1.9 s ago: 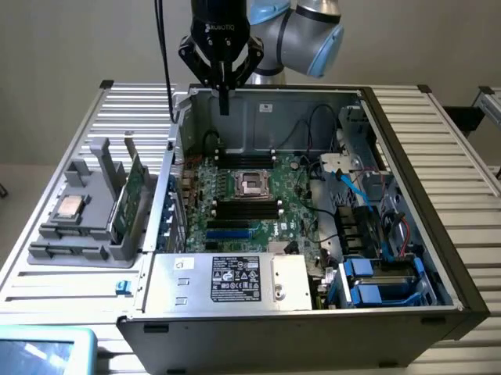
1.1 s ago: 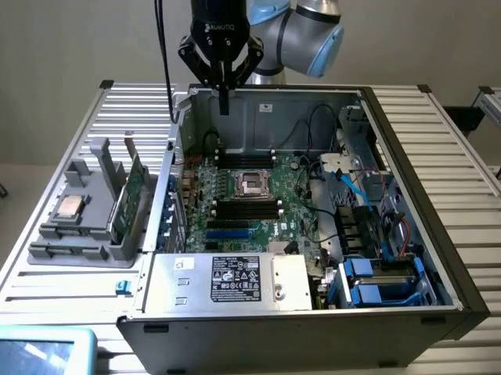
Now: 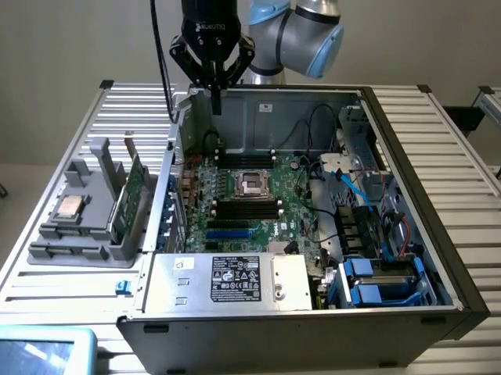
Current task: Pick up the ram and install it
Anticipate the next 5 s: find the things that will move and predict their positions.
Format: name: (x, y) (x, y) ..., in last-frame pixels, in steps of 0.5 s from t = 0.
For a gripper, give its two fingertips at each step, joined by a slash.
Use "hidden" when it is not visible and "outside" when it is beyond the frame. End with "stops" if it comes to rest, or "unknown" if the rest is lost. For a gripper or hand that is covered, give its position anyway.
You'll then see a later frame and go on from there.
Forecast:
black gripper: (214, 115)/(219, 115) (198, 114)/(202, 114) (182, 114)/(189, 114) (168, 113)/(177, 113) (153, 112)/(166, 112) (140, 112)/(153, 112) (125, 111)/(142, 111) (111, 110)/(129, 111) (96, 110)/(115, 111) (81, 110)/(100, 111) (67, 110)/(86, 111)

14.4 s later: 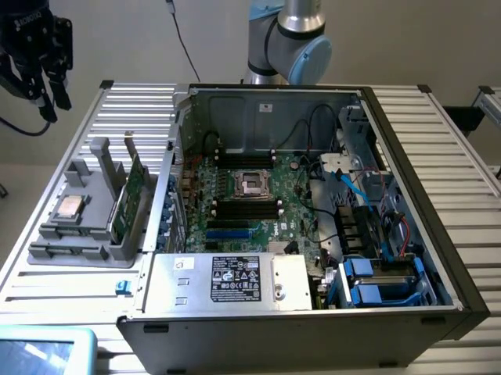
black gripper: (53, 122)/(67, 109) (50, 122)/(65, 109) (47, 124)/(61, 111) (44, 126)/(58, 113) (42, 129)/(55, 116) (40, 134)/(53, 121) (38, 141)/(50, 127) (36, 147)/(48, 133) (34, 154)/(46, 139) (34, 162)/(45, 147) (34, 167)/(44, 151)

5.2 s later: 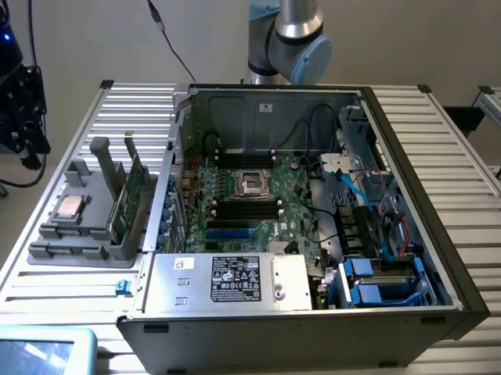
black gripper: (34, 169)/(44, 153) (33, 173)/(43, 157) (33, 177)/(43, 161) (35, 181)/(44, 164) (36, 185)/(45, 168) (37, 189)/(46, 172) (37, 191)/(46, 174) (38, 193)/(46, 176) (38, 195)/(46, 178) stops

